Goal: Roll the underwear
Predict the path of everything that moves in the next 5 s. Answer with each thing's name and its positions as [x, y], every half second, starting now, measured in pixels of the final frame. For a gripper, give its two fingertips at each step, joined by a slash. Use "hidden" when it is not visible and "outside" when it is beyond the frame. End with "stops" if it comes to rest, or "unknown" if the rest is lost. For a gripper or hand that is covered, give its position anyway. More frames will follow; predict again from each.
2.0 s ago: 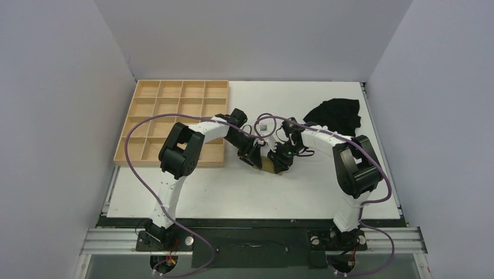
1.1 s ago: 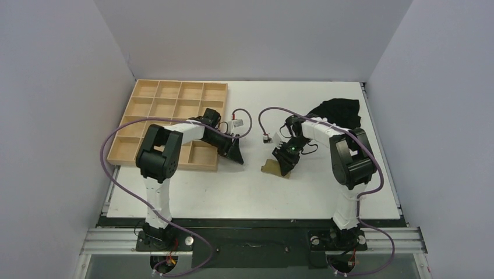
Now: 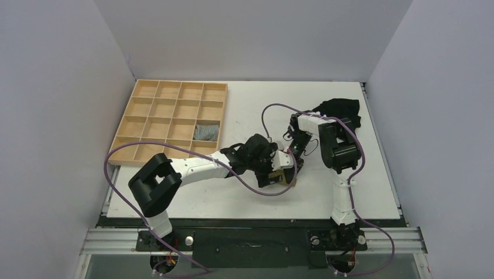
robot's left gripper: [272, 162]/[275, 182] [276, 166]/[277, 187] [281, 165]/[281, 187] [283, 166]/[283, 186] [286, 169]/[286, 187] [286, 169]/[286, 186] [286, 171]/[285, 186] [283, 172]/[282, 185] [286, 173]/[284, 186] [287, 178]/[286, 185] [287, 180]/[286, 181]

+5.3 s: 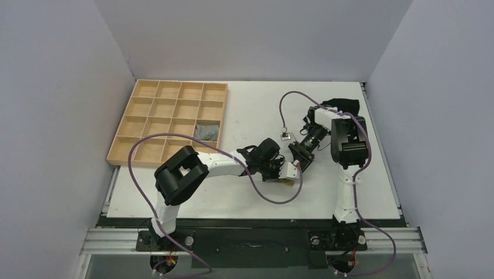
olive rolled underwear: [284, 178] [266, 163] [256, 144] [231, 127] hidden hidden [204, 155] [205, 158] hidden hidden hidden
robot's left gripper: [280, 177]/[279, 179] [262, 167]/[262, 169] [252, 143]/[253, 145] [229, 126]/[230, 128] [199, 129]/[200, 130] [197, 142]/[198, 144] [203, 148]/[205, 150] [202, 152]/[203, 153] [203, 153]/[204, 154] [203, 152]/[206, 156] [202, 150]/[209, 159]
robot's right gripper: [295, 176]/[297, 176] [299, 170]/[302, 168] [299, 171]/[302, 170] [297, 171]/[302, 169] [294, 164]/[300, 160] [293, 164]/[300, 160] [294, 164]/[300, 160] [294, 164]/[301, 160] stops

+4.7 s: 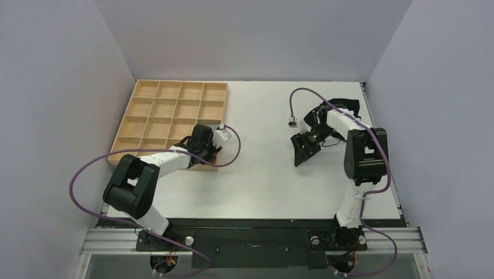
robot's left gripper: [202, 150]/[207, 156] [202, 150]/[210, 160] [203, 152]/[212, 163] [197, 142]/[210, 155] [193, 144]/[207, 155] [192, 148]/[206, 159] [190, 134]/[208, 144] [171, 125]/[191, 127] [159, 117]/[180, 119] [161, 122]/[182, 125] [160, 124]/[182, 127]
robot's right gripper: [295, 166]/[302, 162] [295, 167]/[302, 164] [295, 168]/[302, 164] [295, 168]/[302, 164] [295, 168]/[302, 164] [295, 168]/[302, 164] [297, 159]/[307, 152] [312, 136]/[330, 129] [332, 121]/[354, 120] [337, 123]/[360, 125] [344, 130]/[367, 132]

